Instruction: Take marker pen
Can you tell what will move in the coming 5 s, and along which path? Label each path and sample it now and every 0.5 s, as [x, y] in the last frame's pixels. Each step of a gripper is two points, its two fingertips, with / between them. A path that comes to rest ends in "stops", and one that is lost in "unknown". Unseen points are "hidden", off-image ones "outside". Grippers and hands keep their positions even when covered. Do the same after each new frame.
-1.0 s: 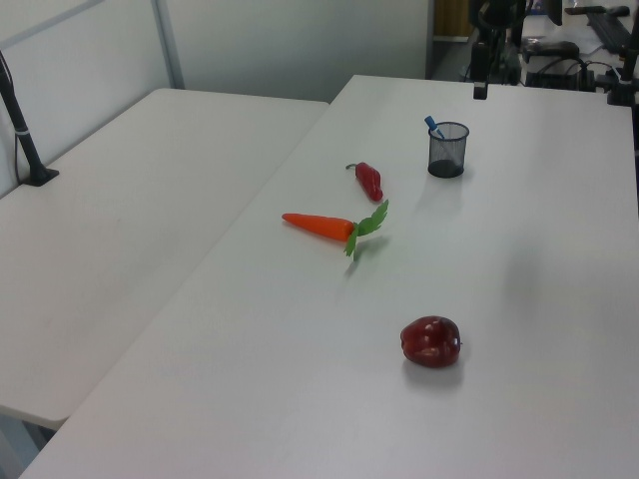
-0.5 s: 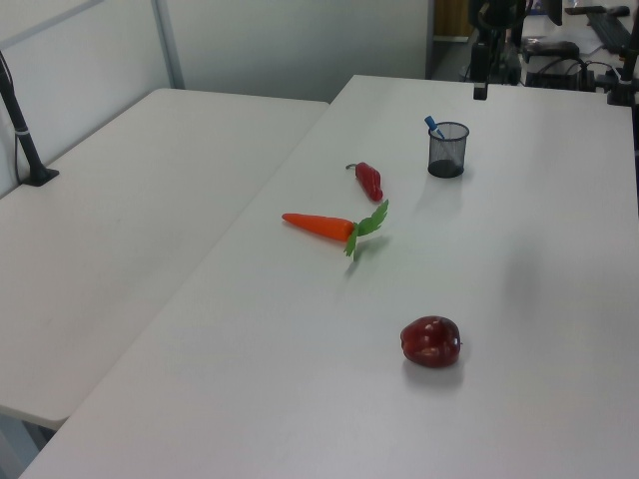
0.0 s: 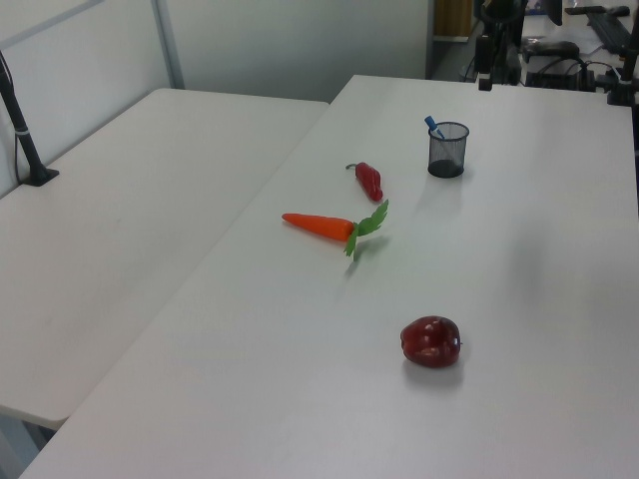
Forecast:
blue and white marker pen: [443, 144] [443, 144] [443, 144] [443, 144] [443, 144] [443, 143] [442, 140] [446, 111] [453, 94] [454, 103] [457, 146]
gripper: [498, 68]/[485, 90] [492, 55]/[476, 75] [461, 78]/[449, 98] [441, 106]/[433, 122] [431, 121]/[428, 129] [428, 123]/[426, 127] [427, 121]/[425, 124] [431, 88]/[429, 91] [441, 58]/[438, 62] [439, 75]/[436, 77] [434, 122]/[430, 125]

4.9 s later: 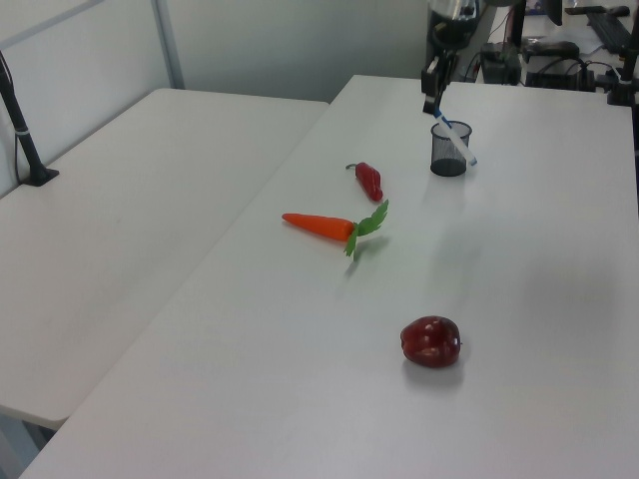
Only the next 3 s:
blue and white marker pen: [452, 135] [469, 182] [463, 226] [458, 248] [458, 249] stops
gripper: [432, 110]/[429, 113] [443, 160]/[440, 163] [439, 209]/[437, 213] [432, 223]/[430, 229] [435, 207]/[425, 230] [428, 191]/[417, 217] [464, 118]/[455, 143]

